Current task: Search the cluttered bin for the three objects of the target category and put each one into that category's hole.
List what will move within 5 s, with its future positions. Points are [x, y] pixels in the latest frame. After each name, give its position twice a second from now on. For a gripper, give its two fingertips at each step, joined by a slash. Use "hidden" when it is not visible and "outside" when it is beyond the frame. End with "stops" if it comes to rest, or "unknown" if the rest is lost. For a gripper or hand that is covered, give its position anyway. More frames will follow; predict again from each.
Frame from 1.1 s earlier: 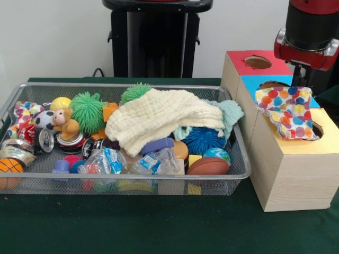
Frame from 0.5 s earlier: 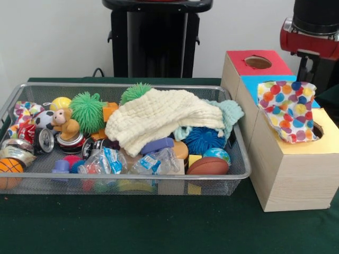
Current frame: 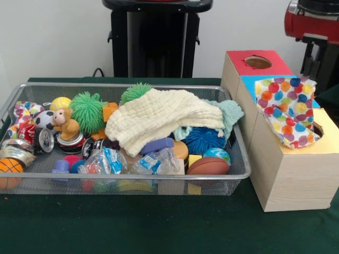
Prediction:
polka-dot crumpled paper: [288, 111] [284, 111] [284, 113] [284, 113] [284, 113] [284, 113] [284, 113] [284, 113] [284, 113] [283, 113] [281, 115]
gripper: [306, 74]/[306, 74] [308, 34]/[308, 34] [298, 38]/[298, 38] [293, 58]/[293, 58] [282, 85]/[282, 85] [270, 110]/[270, 110] [265, 121]/[265, 121] [270, 115]/[270, 115] [278, 112]/[278, 112] [283, 114]/[283, 114] [282, 122]/[282, 122]

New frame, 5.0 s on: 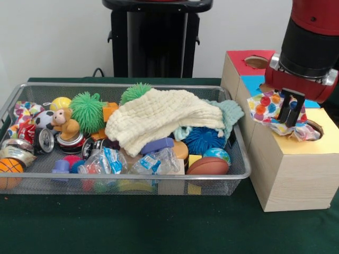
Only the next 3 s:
polka-dot crumpled paper: [281, 115] [283, 115] [288, 114] [293, 113] stops
gripper: [282, 122]/[282, 122] [284, 123]/[284, 123] [319, 120]/[319, 120] outside [335, 127]/[335, 127] outside [337, 110]/[337, 110]

